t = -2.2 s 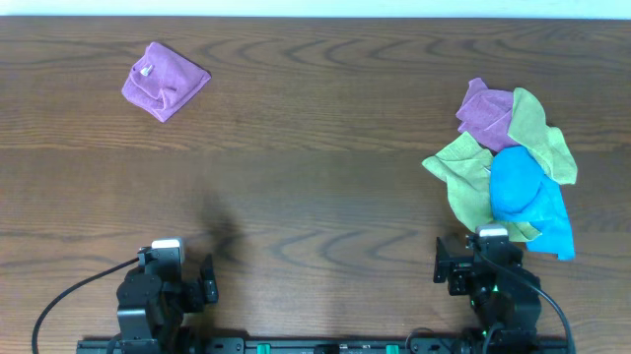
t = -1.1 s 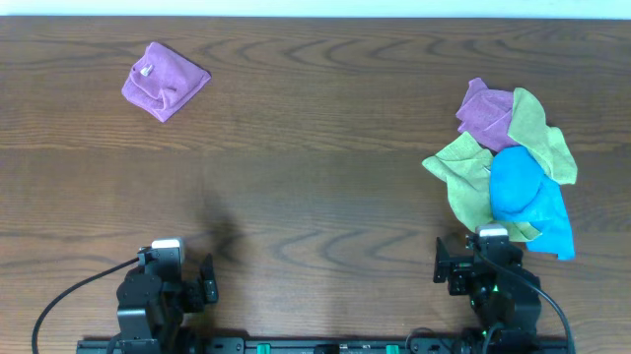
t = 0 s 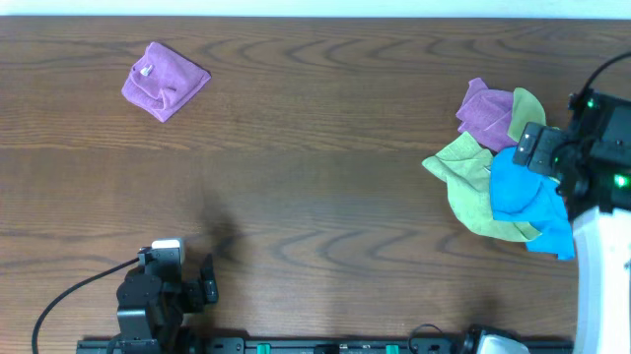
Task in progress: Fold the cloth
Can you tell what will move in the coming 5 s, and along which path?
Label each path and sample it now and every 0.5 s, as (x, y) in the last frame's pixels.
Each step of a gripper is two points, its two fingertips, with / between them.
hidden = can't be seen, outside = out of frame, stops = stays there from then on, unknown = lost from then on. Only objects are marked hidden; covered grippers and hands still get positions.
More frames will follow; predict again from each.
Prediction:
light green cloth: (541, 137) (541, 137) (542, 136) (547, 130) (554, 125) (542, 129) (424, 175) (365, 217) (307, 260) (299, 182) (301, 166)
robot's right gripper: (528, 138)/(588, 155) (524, 132)/(578, 146) (516, 137)/(554, 146) (540, 130)/(542, 131) (581, 106)/(581, 106) (588, 107)/(588, 107) (453, 179)/(453, 179) (387, 262)/(387, 262) (324, 235)/(324, 235) (336, 119)/(368, 111) (334, 171)/(370, 163)

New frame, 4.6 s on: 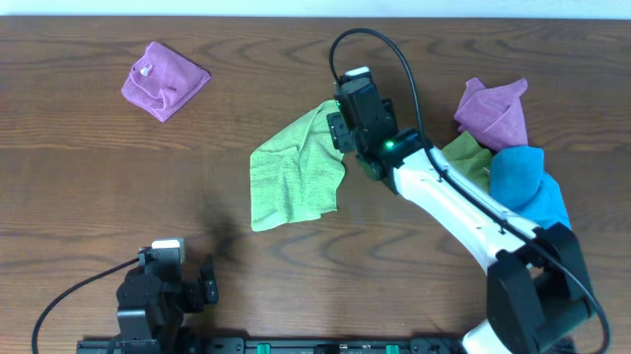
light green cloth: (300, 167) (301, 166) (302, 164) (303, 164) (303, 164) (303, 164) (303, 164) (303, 164) (302, 164) (303, 171) (315, 182)
robot's left gripper: (160, 256)/(209, 256) (160, 256)/(209, 256) (160, 256)/(209, 256) (160, 256)/(209, 256) (160, 256)/(209, 255) (160, 255)/(209, 254) (160, 254)/(209, 253) (160, 254)/(209, 253) (160, 254)/(209, 253) (160, 254)/(209, 253) (190, 240)/(233, 243)
robot's right gripper: (339, 120)/(374, 111) (330, 177)/(365, 170) (325, 188)/(354, 188) (322, 189)/(347, 190) (318, 189)/(340, 191) (324, 189)/(324, 189) (327, 190)/(347, 190) (326, 183)/(344, 184) (322, 182)/(337, 182) (325, 192)/(325, 192) (369, 203)/(369, 203)

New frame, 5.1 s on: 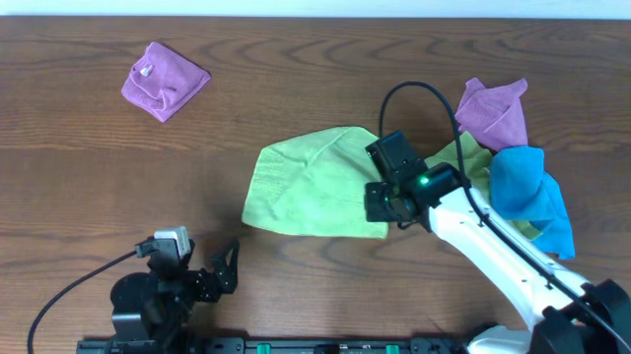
robot's left gripper: (195, 240)/(236, 243) (208, 235)/(244, 236) (222, 233)/(254, 230) (216, 199)/(252, 204) (193, 177)/(237, 183) (190, 176)/(234, 182) (187, 176)/(232, 180) (187, 176)/(232, 180) (187, 176)/(232, 180) (188, 182)/(233, 185) (184, 182)/(229, 184)
robot's right gripper: (380, 205)/(380, 205) (375, 213)/(405, 216) (403, 226)/(441, 231) (338, 168)/(365, 171) (293, 177)/(314, 183) (292, 175)/(309, 182) (298, 172)/(310, 180) (303, 170)/(312, 179) (304, 162)/(304, 162) (304, 131)/(304, 131) (280, 99)/(302, 107)

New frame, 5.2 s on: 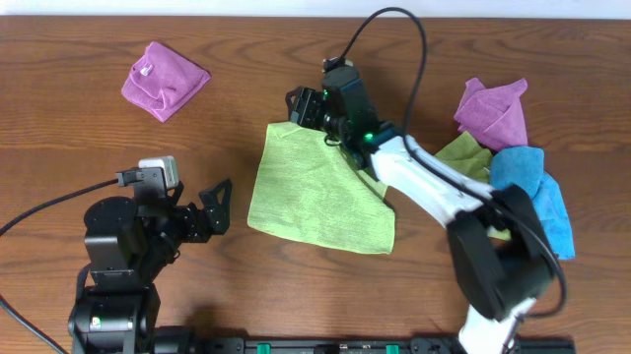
light green cloth: (323, 186) (323, 186) (323, 186) (323, 186) (324, 182) (330, 171) stops
robot's left gripper: (183, 182)/(228, 184) (188, 186)/(231, 186) (190, 186)/(232, 186) (190, 186)/(232, 186) (190, 187)/(232, 186) (190, 188)/(232, 186) (195, 189)/(235, 177) (233, 207)/(264, 183) (243, 224)/(271, 197) (249, 236)/(274, 206) (261, 232)/(284, 205)
robot's right gripper: (288, 96)/(313, 104) (362, 133)/(395, 141) (388, 148)/(413, 155) (387, 145)/(405, 150) (390, 138)/(390, 138) (373, 117)/(404, 124) (383, 158)/(429, 164) (384, 218)/(426, 226) (386, 214)/(425, 227) stops

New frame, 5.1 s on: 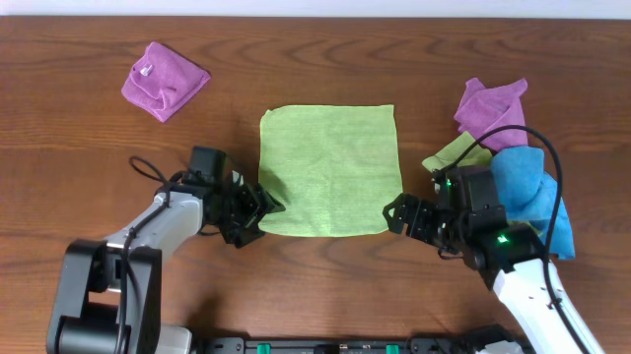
light green cloth: (330, 171) (330, 171) (330, 171) (329, 173) (321, 181) (312, 182) (308, 166) (308, 162) stops
robot's left gripper: (265, 231)/(284, 209) (275, 221)/(276, 220) (276, 221)/(277, 220) (276, 221)/(277, 220) (269, 238)/(270, 238) (253, 220)/(254, 220) (245, 182)/(246, 181) (246, 160)/(246, 160) (239, 156)/(256, 143) (225, 142)/(245, 126) (256, 151)/(257, 151)
robot's right gripper: (385, 210)/(423, 225) (387, 207)/(426, 222) (386, 216)/(413, 231) (393, 217)/(396, 219) (398, 227)/(398, 227) (389, 200)/(389, 200) (374, 160)/(374, 160) (368, 139)/(368, 139) (367, 141)/(380, 145) (366, 141)/(389, 149) (369, 145)/(398, 160)

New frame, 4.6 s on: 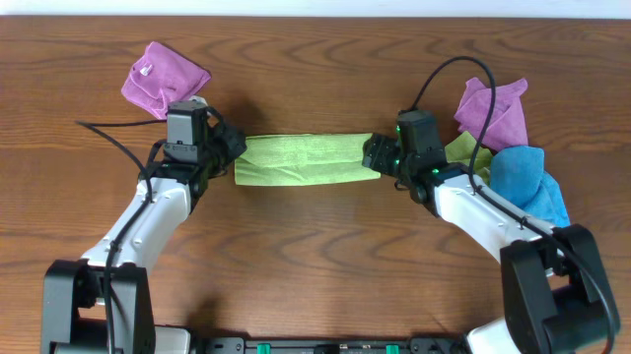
light green cloth: (308, 159) (308, 159) (308, 159) (305, 158) (304, 151) (290, 155) (282, 153) (274, 156) stops
robot's left gripper: (236, 138)/(243, 132) (257, 154)/(258, 153) (257, 157)/(258, 157) (258, 157)/(258, 156) (262, 157)/(262, 157) (266, 143)/(266, 142) (253, 133)/(253, 133) (219, 132)/(219, 132) (206, 129)/(207, 128) (191, 143)/(212, 123) (192, 165)/(221, 137)
robot's right gripper: (366, 146)/(393, 155) (370, 145)/(397, 160) (362, 147)/(385, 161) (358, 145)/(358, 145) (356, 126)/(356, 126) (322, 132)/(322, 132) (307, 128)/(307, 128) (268, 139)/(268, 139) (241, 157)/(259, 154) (236, 151)/(278, 141) (308, 175)/(358, 163)

